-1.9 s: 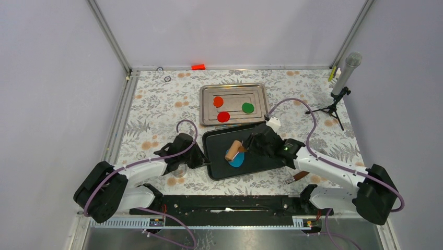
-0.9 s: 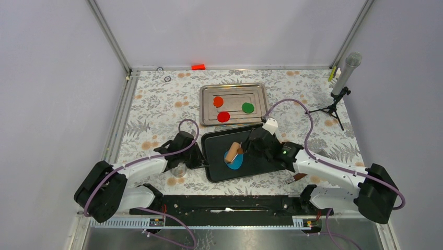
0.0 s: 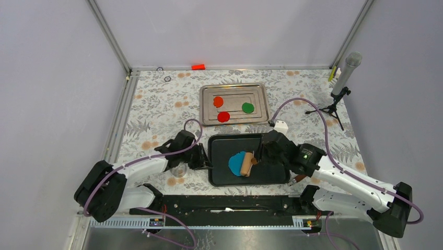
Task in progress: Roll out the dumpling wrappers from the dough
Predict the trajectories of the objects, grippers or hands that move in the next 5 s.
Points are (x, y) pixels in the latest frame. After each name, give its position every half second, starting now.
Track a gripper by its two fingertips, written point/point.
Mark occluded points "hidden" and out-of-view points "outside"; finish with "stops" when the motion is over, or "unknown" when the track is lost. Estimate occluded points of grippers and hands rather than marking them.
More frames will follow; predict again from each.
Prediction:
wooden dough roller: (251, 162) (246, 166) (243, 164) (240, 161) (244, 159) (247, 160) (242, 162) (238, 164) (251, 159) stops
robot's left gripper: (211, 167)/(213, 166) (207, 162)/(214, 160) (203, 157)/(209, 155) (197, 153)/(204, 152) (196, 154)/(201, 152) (200, 155)/(207, 154) (205, 165)/(212, 164) (206, 165)/(211, 164) (206, 167)/(216, 165) (213, 166)/(218, 165) (219, 165)/(220, 165)
robot's right gripper: (255, 155)/(261, 155) (250, 158)/(256, 158) (249, 157)/(255, 158) (242, 154)/(248, 155) (246, 153)/(252, 151) (249, 153)/(254, 150) (242, 157)/(247, 152) (232, 156)/(237, 151) (244, 142)/(250, 139) (258, 148)/(264, 149) (255, 150)/(261, 150)

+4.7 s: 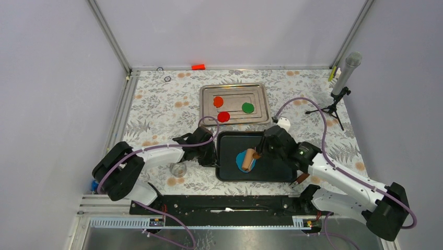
wooden dough roller: (253, 157) (253, 157) (252, 158) (251, 158) (244, 155) (258, 161) (259, 163) (255, 162) (251, 161) (248, 157) (246, 152)
robot's right gripper: (257, 149)/(263, 150) (257, 151)/(263, 151) (249, 148)/(255, 149) (256, 151)/(262, 152) (251, 148)/(257, 150) (259, 148)/(265, 149) (260, 152)/(266, 153) (253, 150)/(259, 150) (250, 149)/(257, 149) stops

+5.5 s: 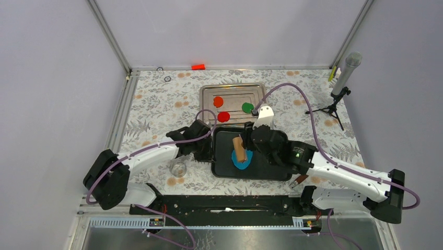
wooden dough roller: (244, 146) (251, 140) (239, 136) (228, 134) (221, 138) (215, 141) (214, 143) stops
robot's left gripper: (213, 161)/(216, 160) (205, 158)/(218, 157) (219, 142)/(228, 142) (224, 140)/(227, 138) (216, 135)/(218, 134) (209, 141)/(212, 143) stops
robot's right gripper: (242, 133)/(248, 132) (256, 128)/(262, 127) (246, 120)/(251, 120) (236, 117)/(239, 117) (229, 126)/(236, 125) (226, 137)/(230, 134) (227, 139)/(228, 137) (228, 143)/(228, 140) (228, 145)/(228, 143) stops

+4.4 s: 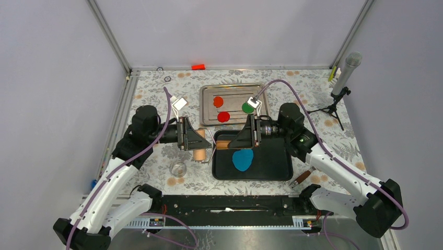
wooden dough roller: (213, 145) (214, 145) (215, 145) (214, 145) (214, 145) (213, 145) (213, 144) (213, 144) (220, 147) (238, 152) (247, 153)
robot's left gripper: (210, 143)/(212, 144) (210, 143)/(213, 144) (211, 144)/(214, 143) (212, 144)/(214, 142) (210, 145)/(213, 144) (210, 145)/(213, 144) (210, 144)/(213, 143) (210, 144)/(213, 142) (205, 145)/(212, 141) (194, 145)/(208, 140) (201, 163)/(215, 160)
robot's right gripper: (228, 145)/(228, 145) (227, 145)/(228, 144) (227, 145)/(229, 144) (227, 144)/(228, 144) (227, 144)/(228, 144) (225, 143)/(228, 144) (226, 144)/(227, 144) (225, 144)/(226, 144) (226, 144)/(227, 145) (249, 148)/(253, 149) (258, 150)/(263, 152)

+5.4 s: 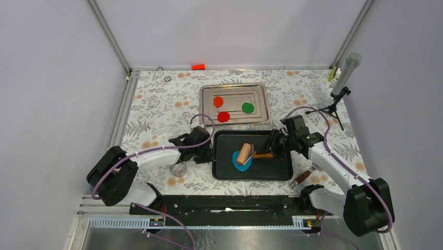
wooden dough roller: (253, 155) (253, 156) (253, 157) (256, 162) (254, 164) (252, 163) (248, 162) (248, 162) (250, 162) (245, 159) (246, 158)
robot's right gripper: (257, 153)/(262, 156) (262, 156)/(266, 160) (253, 152)/(257, 157) (259, 160)/(263, 164) (253, 161)/(257, 165) (259, 164)/(263, 167) (251, 159)/(255, 163) (253, 161)/(258, 164) (252, 159)/(257, 162) stops

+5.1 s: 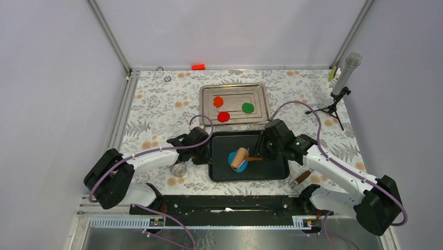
wooden dough roller: (247, 158) (246, 157) (245, 156) (247, 153) (249, 150) (245, 157) (245, 158) (247, 158) (249, 157) (253, 156) (258, 155)
robot's right gripper: (252, 156)/(257, 157) (249, 153)/(255, 155) (248, 151)/(254, 152) (257, 149)/(263, 150) (253, 145)/(259, 146) (248, 150)/(254, 150) (250, 152)/(255, 152) (252, 152)/(257, 152) (253, 152)/(259, 152) (259, 153)/(265, 154) (256, 148)/(262, 148)

